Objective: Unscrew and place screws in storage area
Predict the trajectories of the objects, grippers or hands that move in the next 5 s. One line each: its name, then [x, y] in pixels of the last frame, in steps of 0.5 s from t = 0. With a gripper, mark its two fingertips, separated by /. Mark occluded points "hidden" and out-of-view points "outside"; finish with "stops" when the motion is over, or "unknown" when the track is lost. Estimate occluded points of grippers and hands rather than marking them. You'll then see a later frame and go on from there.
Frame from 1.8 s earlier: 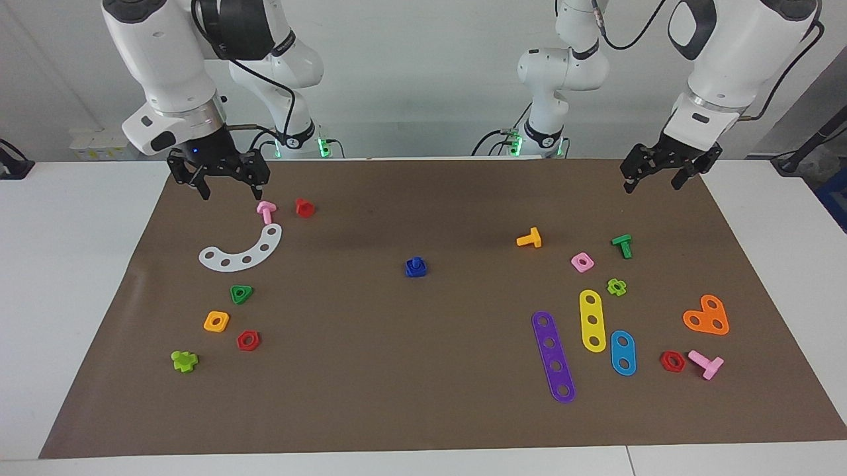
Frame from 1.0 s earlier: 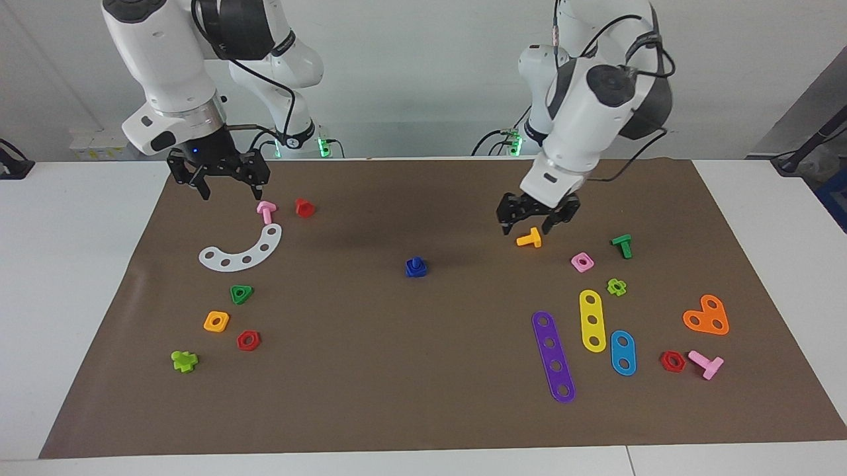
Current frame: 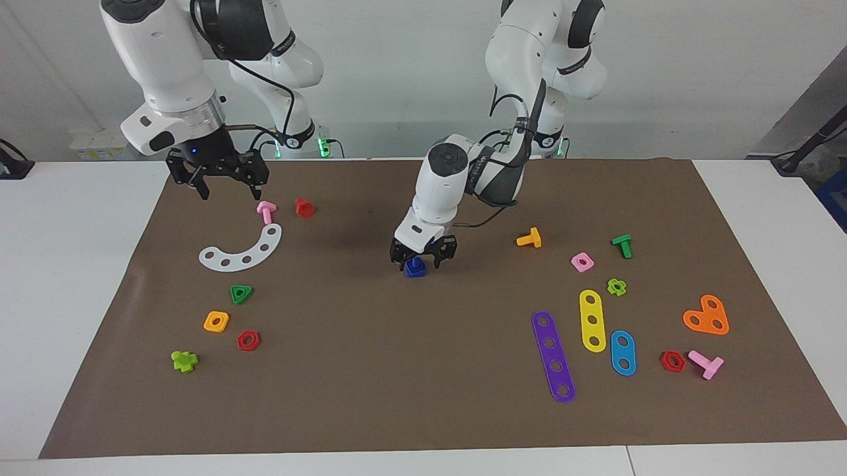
blue square nut: [416, 264] [416, 264] [416, 264] [416, 264] [417, 264] [423, 262] [469, 280] [516, 286] [533, 281] [538, 277] [539, 276]
robot's left gripper: [402, 268]/[434, 266] [405, 270]/[432, 269] [404, 269]/[429, 267] [405, 268]/[427, 267] [407, 268]/[423, 267] [406, 261]/[424, 259] [462, 281]/[480, 278] [516, 286]/[533, 287] [527, 276]/[544, 278] [527, 275]/[561, 280] [574, 266]/[612, 267]
robot's right gripper: [208, 196]/[256, 197] [207, 196]/[255, 197] [207, 196]/[255, 197] [207, 196]/[255, 197] [207, 196]/[255, 197] [198, 196]/[246, 197] [203, 196]/[251, 197] [253, 209]/[300, 209] [341, 237]/[382, 237] [390, 259]/[429, 260] [397, 267]/[431, 268]

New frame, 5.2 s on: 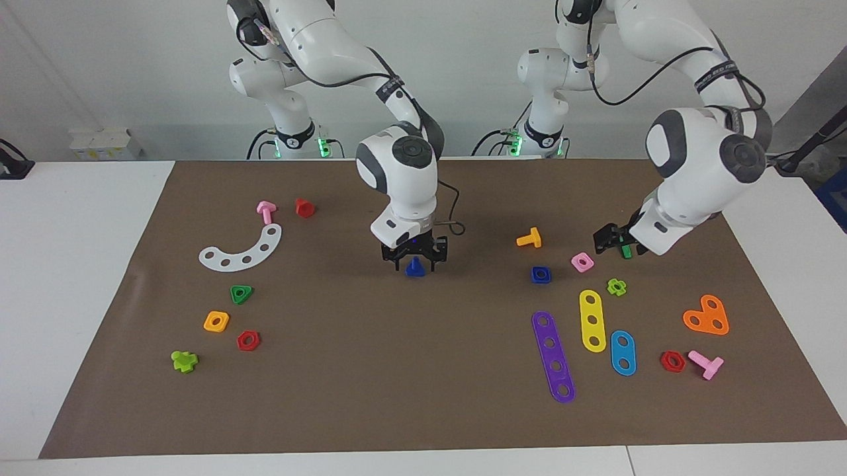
blue triangular-head screw: [416, 268] [416, 268] [416, 268] [416, 268] [414, 267] [373, 262] [303, 262] [289, 274] [280, 284] stops
robot's left gripper: [609, 242]/[648, 241] [625, 206]/[663, 203] [635, 196]/[677, 194] [636, 195]/[678, 194] [636, 195]/[681, 194] [628, 179]/[674, 180] [634, 180]/[680, 179] [631, 182]/[676, 181] [640, 182]/[684, 180] [636, 182]/[681, 180] [648, 182]/[692, 178]
robot's right gripper: [399, 268]/[431, 268] [401, 266]/[428, 266] [404, 264]/[427, 264] [404, 263]/[424, 263] [410, 261]/[417, 261] [371, 257]/[379, 257] [295, 255]/[303, 254] [271, 277]/[279, 276] [272, 279]/[280, 279] [254, 279]/[286, 279] [230, 256]/[273, 256]

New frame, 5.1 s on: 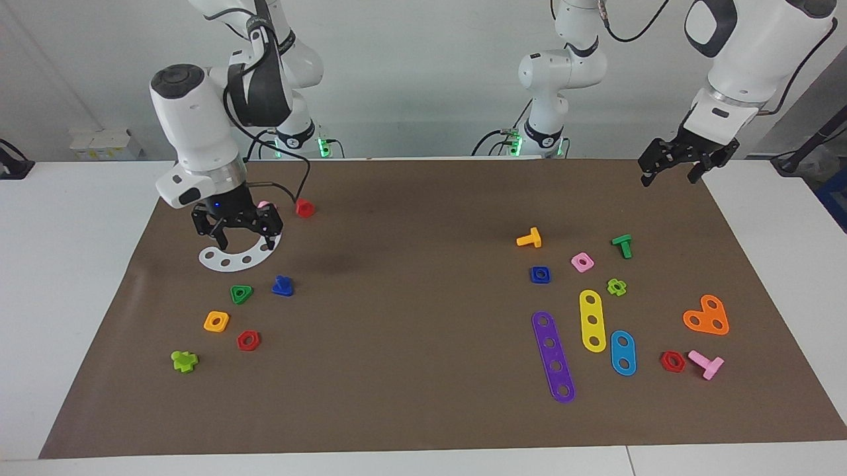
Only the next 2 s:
robot's right gripper: [227, 247]/[270, 248] [209, 206]/[257, 207] [206, 191]/[255, 193] stops

